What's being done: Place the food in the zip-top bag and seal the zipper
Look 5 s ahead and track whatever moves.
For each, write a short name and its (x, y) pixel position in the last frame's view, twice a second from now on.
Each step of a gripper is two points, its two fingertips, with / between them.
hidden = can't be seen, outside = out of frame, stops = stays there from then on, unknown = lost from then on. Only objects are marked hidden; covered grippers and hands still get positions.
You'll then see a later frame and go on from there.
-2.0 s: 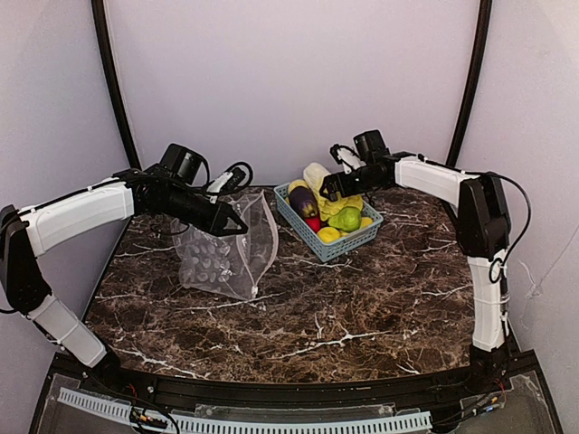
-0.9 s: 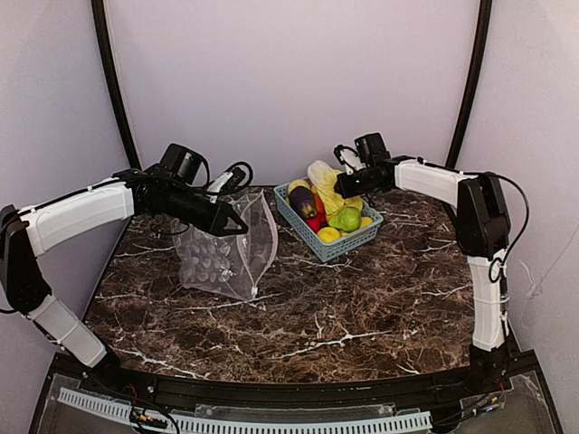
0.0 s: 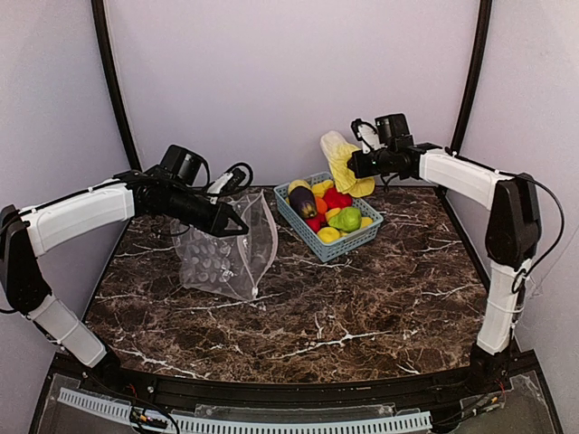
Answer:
yellow napa cabbage: (346, 165) (339, 178) (318, 228) (296, 246) (305, 246) (298, 241) (280, 244) (272, 240) (264, 246) (258, 253) (254, 257)
robot's left gripper: (246, 230)/(246, 230) (246, 230)/(247, 231) (244, 227)/(245, 228) (246, 225)/(246, 225) (246, 224)/(247, 224) (248, 224)/(249, 224) (253, 231)/(254, 231) (266, 246)/(266, 246) (265, 245)/(265, 245) (255, 228)/(256, 228) (253, 227)/(253, 227)
robot's right gripper: (349, 165)/(353, 164) (337, 176)/(340, 175) (323, 228)/(326, 227) (309, 242)/(311, 241) (313, 241)/(316, 241) (303, 235)/(306, 235) (277, 238)/(280, 238) (269, 233)/(271, 232) (262, 240)/(265, 239) (256, 241)/(274, 234) (282, 228)/(297, 224)

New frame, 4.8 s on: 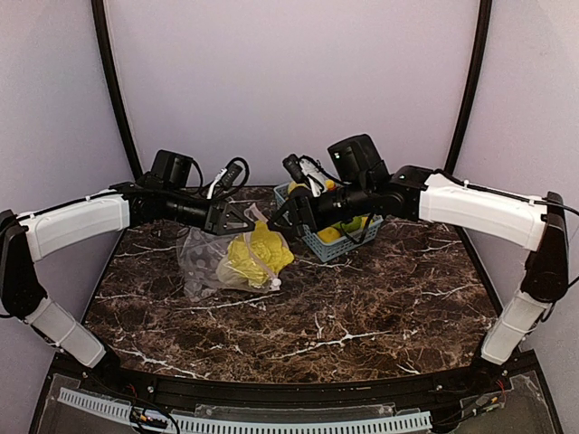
clear zip-top bag: (231, 254) (231, 255) (231, 255) (231, 255) (243, 234) (263, 202) (253, 216) (253, 229) (258, 238) (255, 234) (253, 231)
yellow napa cabbage: (254, 256) (254, 258) (254, 258) (254, 258) (258, 245) (266, 224) (252, 234) (251, 243) (253, 256) (251, 255) (250, 252)
robot's left gripper: (253, 227)/(254, 227) (253, 228)/(254, 228) (253, 228)/(254, 228) (254, 229)/(254, 229) (245, 206)/(246, 206) (241, 167)/(241, 166) (234, 169)/(235, 169) (245, 191)/(246, 191) (252, 212)/(252, 212) (248, 201)/(248, 201) (248, 201)/(248, 201)
robot's right gripper: (270, 226)/(289, 220) (285, 242)/(296, 241) (287, 248)/(293, 248) (286, 248)/(287, 248) (278, 221)/(279, 221) (278, 175)/(279, 175) (282, 190)/(283, 190) (295, 233)/(297, 234) (307, 192)/(334, 193) (298, 207)/(329, 207) (299, 209)/(326, 208)

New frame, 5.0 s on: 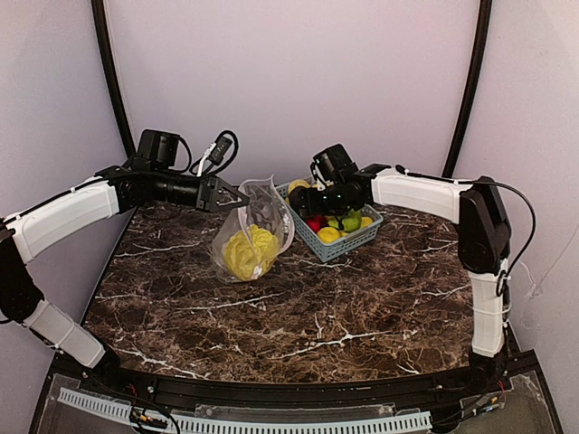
purple eggplant: (302, 202) (302, 202) (302, 201) (310, 163) (290, 193) (273, 218) (270, 211) stops
robot's right gripper: (299, 209)/(326, 208) (299, 208)/(320, 208) (301, 210)/(316, 210) (313, 184)/(330, 183) (296, 208)/(312, 204) (282, 229)/(298, 225) (276, 219)/(295, 216) (271, 215)/(289, 213) (268, 217)/(286, 215) (256, 209)/(281, 209) (262, 220)/(281, 219)

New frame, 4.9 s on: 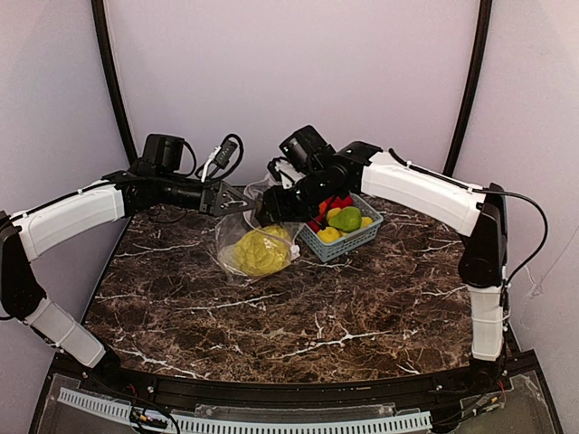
purple eggplant: (270, 208) (270, 205) (257, 216) (255, 218) stops
green pear: (346, 219) (346, 219) (346, 219) (346, 219) (346, 219) (346, 219) (344, 220) (343, 221) (342, 221) (348, 203) (297, 201)
robot's left gripper: (254, 205)/(254, 206) (254, 205)/(254, 205) (241, 197)/(242, 197) (241, 197)/(242, 196) (237, 195)/(237, 195) stops
robot's right gripper: (261, 219)/(282, 219) (257, 212)/(271, 211) (256, 204)/(279, 202) (284, 196)/(307, 194) (315, 211)/(341, 210) (345, 212)/(373, 213) (339, 218)/(363, 219) (336, 215)/(358, 216) (338, 216)/(356, 218) (344, 192)/(363, 194) (280, 181)/(297, 178)

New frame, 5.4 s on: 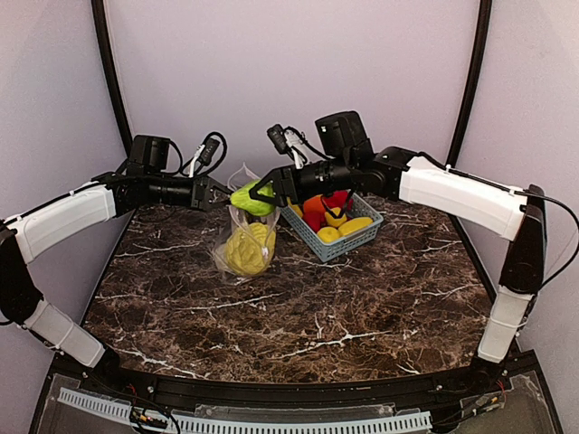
purple eggplant: (252, 218) (250, 221) (240, 229) (233, 232) (227, 232) (228, 232) (232, 234) hidden hidden hidden hidden
green pear: (253, 199) (262, 204) (273, 207) (263, 206) (259, 211) (262, 221) (256, 240) (250, 248) (248, 250) stops
robot's right gripper: (252, 194)/(267, 189) (260, 198)/(279, 194) (271, 203)/(291, 198) (256, 200)/(277, 194) (245, 199)/(270, 191) (248, 197)/(278, 188) (274, 186)/(302, 181) (275, 206)/(286, 204) (264, 206)/(265, 206) (275, 195)/(306, 189) (323, 195)/(353, 195)

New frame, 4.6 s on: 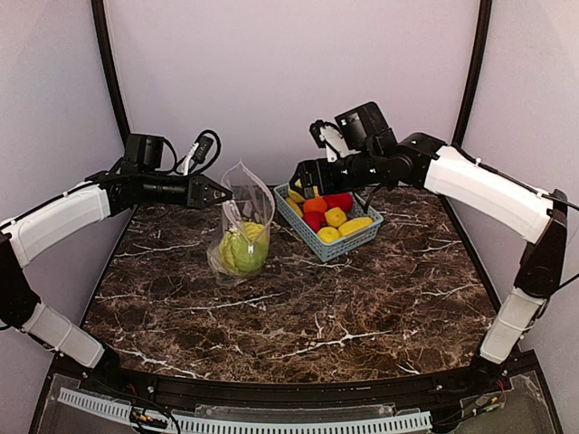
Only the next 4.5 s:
green pear: (246, 253) (246, 253) (247, 253) (248, 252) (249, 251) (250, 251) (250, 251) (250, 251) (252, 248) (257, 243)
yellow lemon: (336, 217) (336, 217) (336, 217) (336, 217) (336, 217) (348, 196) (288, 183) (259, 192) (247, 200) (254, 210)
robot's right gripper: (292, 185)/(324, 181) (328, 204)/(357, 204) (328, 216)/(354, 216) (326, 216)/(349, 217) (328, 216)/(345, 216) (339, 191)/(357, 193) (283, 179)/(301, 176) (245, 187)/(263, 180) (237, 196)/(258, 188) (231, 194)/(262, 184)

